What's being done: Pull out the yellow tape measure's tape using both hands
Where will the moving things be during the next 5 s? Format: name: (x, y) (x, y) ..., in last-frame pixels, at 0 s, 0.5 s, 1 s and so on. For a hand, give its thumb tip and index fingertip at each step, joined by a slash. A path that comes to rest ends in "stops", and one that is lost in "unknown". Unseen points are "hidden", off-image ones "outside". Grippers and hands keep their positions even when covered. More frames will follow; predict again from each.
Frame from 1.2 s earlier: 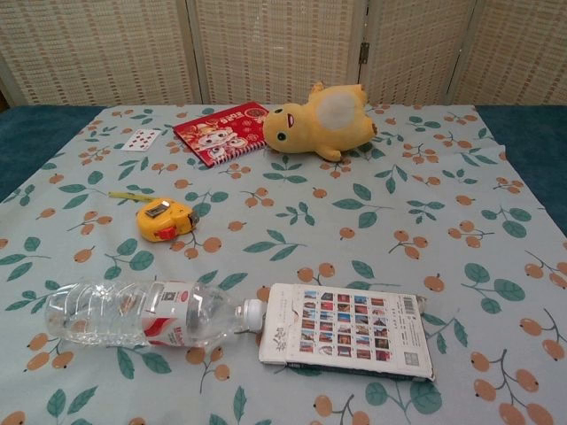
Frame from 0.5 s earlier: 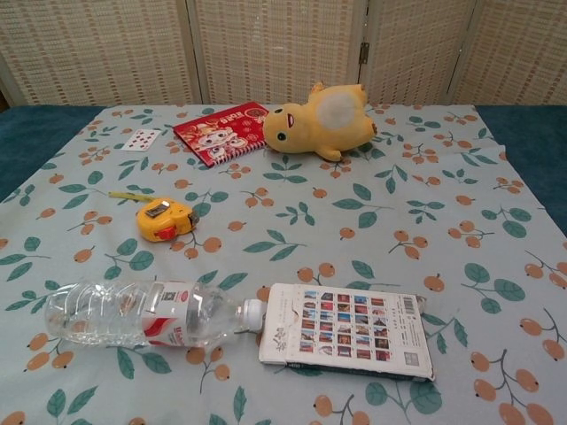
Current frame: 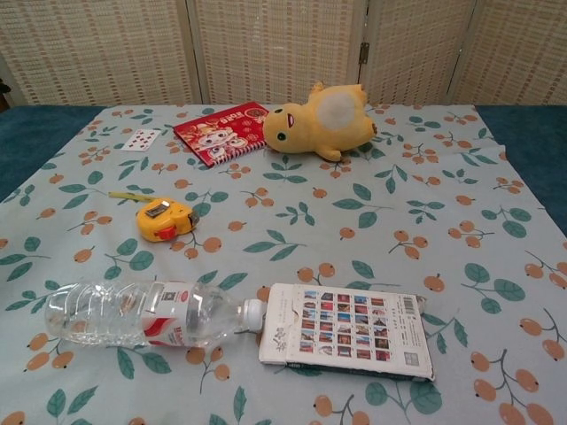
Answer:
yellow tape measure: (165, 220) (165, 220) (165, 220) (165, 220) (163, 222) (162, 226) (176, 209) (201, 178) (251, 157) (273, 157) (280, 158)
left robot hand: (0, 173)/(9, 91) (76, 213)/(137, 138) (118, 234)/(182, 178) (132, 240)/(187, 197) (128, 244)/(173, 205) (133, 245)/(169, 209) (153, 231)/(179, 191) (182, 206)/(198, 158) (230, 188)/(243, 133) (252, 189)/(263, 133) (259, 190)/(269, 134)
right robot hand: outside outside outside outside outside outside outside outside (438, 136)/(407, 95) (362, 144)/(340, 115) (342, 150)/(323, 122)

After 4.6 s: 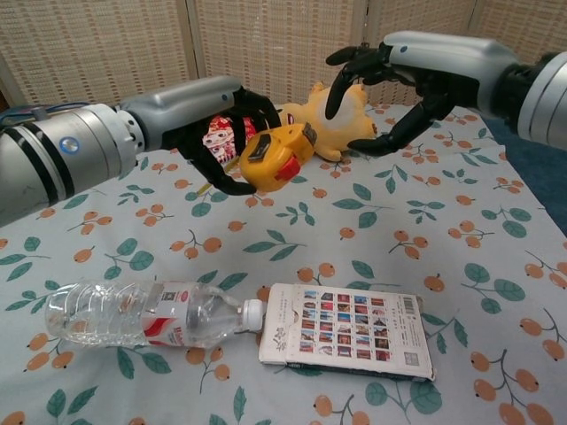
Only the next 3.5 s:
yellow tape measure: (276, 158) (281, 158) (284, 159) (284, 165) (287, 169) (265, 169) (229, 167) (195, 171)
left robot hand: (255, 189)/(266, 134) (260, 190)/(270, 134) (263, 192)/(273, 135) (262, 196)/(273, 140) (265, 200)/(276, 144) (245, 199)/(255, 145) (213, 197)/(221, 145) (178, 197)/(188, 150)
right robot hand: (349, 145)/(329, 118) (340, 151)/(322, 123) (334, 156)/(319, 131) (333, 158)/(329, 144) (330, 158)/(336, 148) (345, 148)/(356, 140) (379, 132)/(395, 124) (475, 104)/(492, 91)

